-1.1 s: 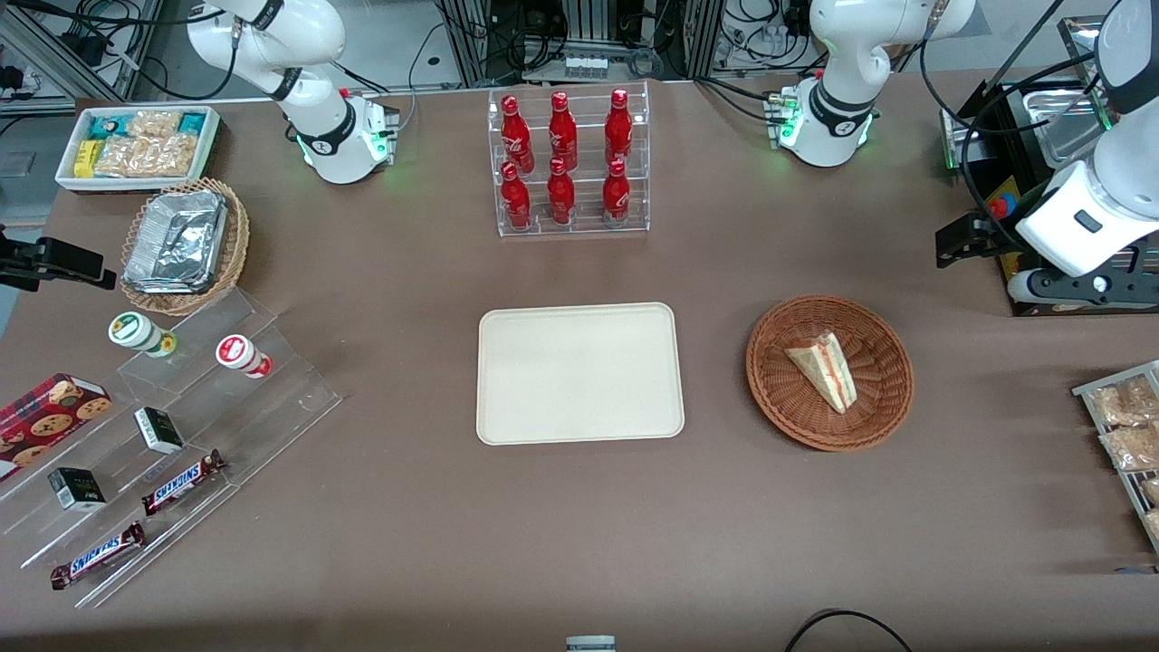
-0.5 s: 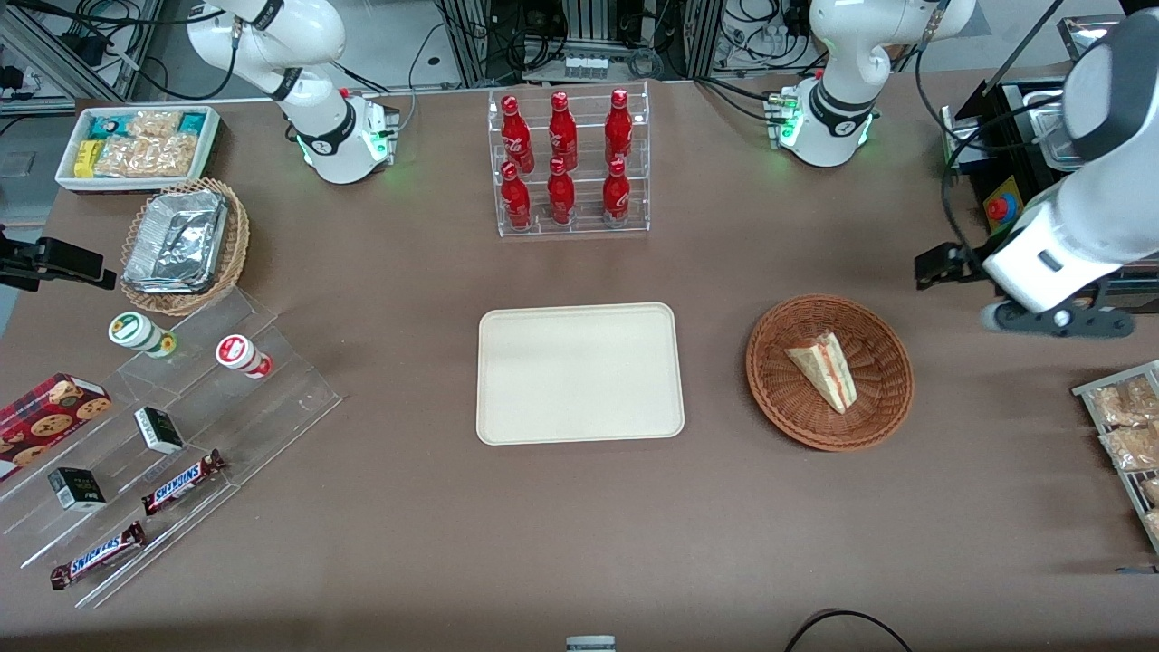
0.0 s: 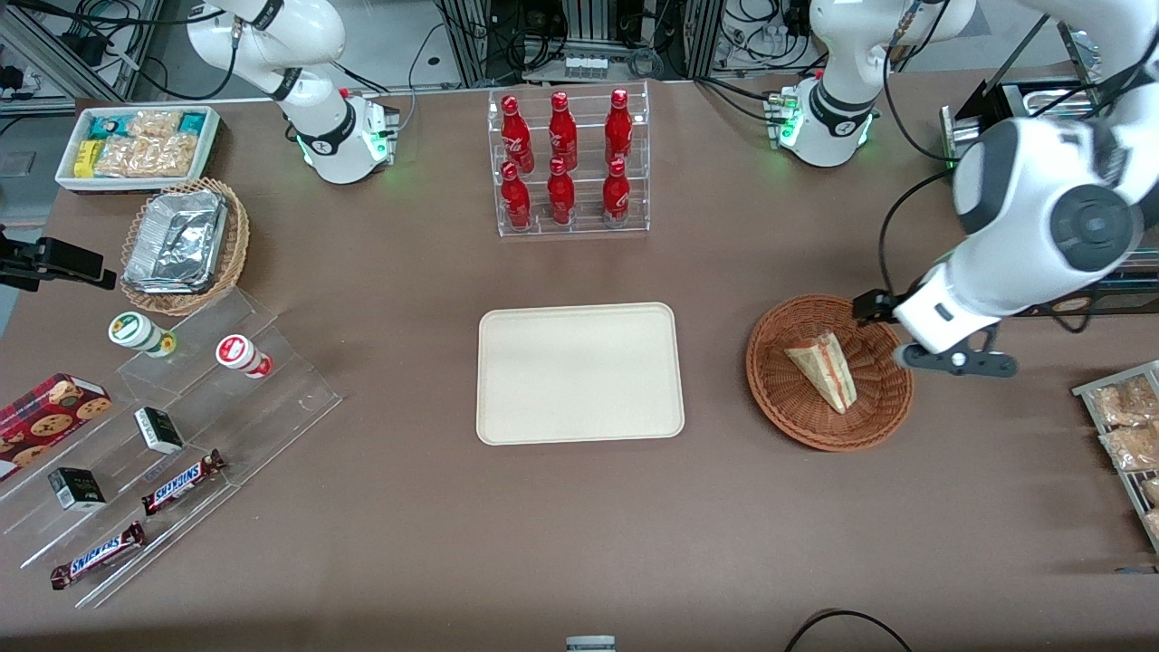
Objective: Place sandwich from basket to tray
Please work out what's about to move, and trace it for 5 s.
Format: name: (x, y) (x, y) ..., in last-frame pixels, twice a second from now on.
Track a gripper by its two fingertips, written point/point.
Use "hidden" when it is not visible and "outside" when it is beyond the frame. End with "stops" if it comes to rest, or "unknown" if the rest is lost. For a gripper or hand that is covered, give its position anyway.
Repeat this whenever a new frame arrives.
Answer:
triangular wrapped sandwich: (824, 369) (824, 369) (824, 369) (824, 369) (824, 369) (824, 369) (827, 372) (777, 374) (692, 377) (614, 378) (572, 373)
gripper: (863, 321)/(926, 327) (826, 334)/(881, 337) (821, 346)/(869, 331) (814, 364)/(844, 330) (807, 366)/(836, 333) (801, 367)/(828, 336) (812, 356)/(824, 345) (802, 356)/(811, 350) (704, 354)/(714, 351) (600, 343)/(609, 340) (564, 341)/(573, 338)

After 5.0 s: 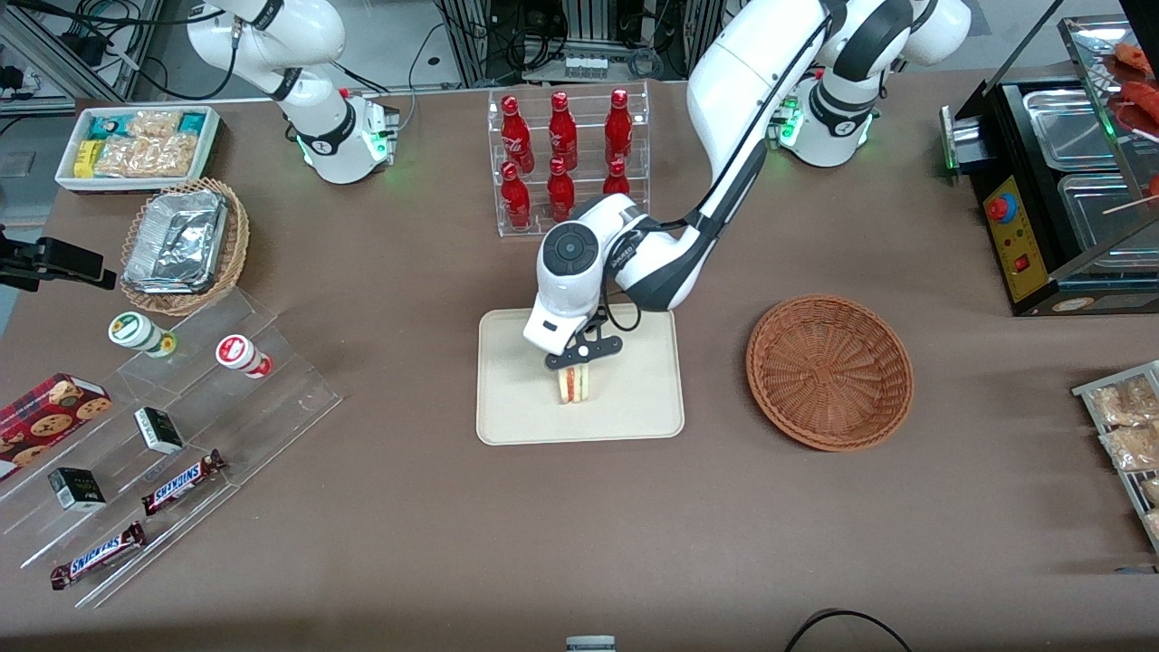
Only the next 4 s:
gripper: (564, 341)/(573, 338) (571, 345)/(579, 342) (568, 353)/(581, 347) (545, 355)/(591, 335) (593, 349)/(646, 331) (681, 363)/(739, 352) (770, 343)/(832, 339) (906, 290)/(974, 301) (984, 256)/(1062, 268)

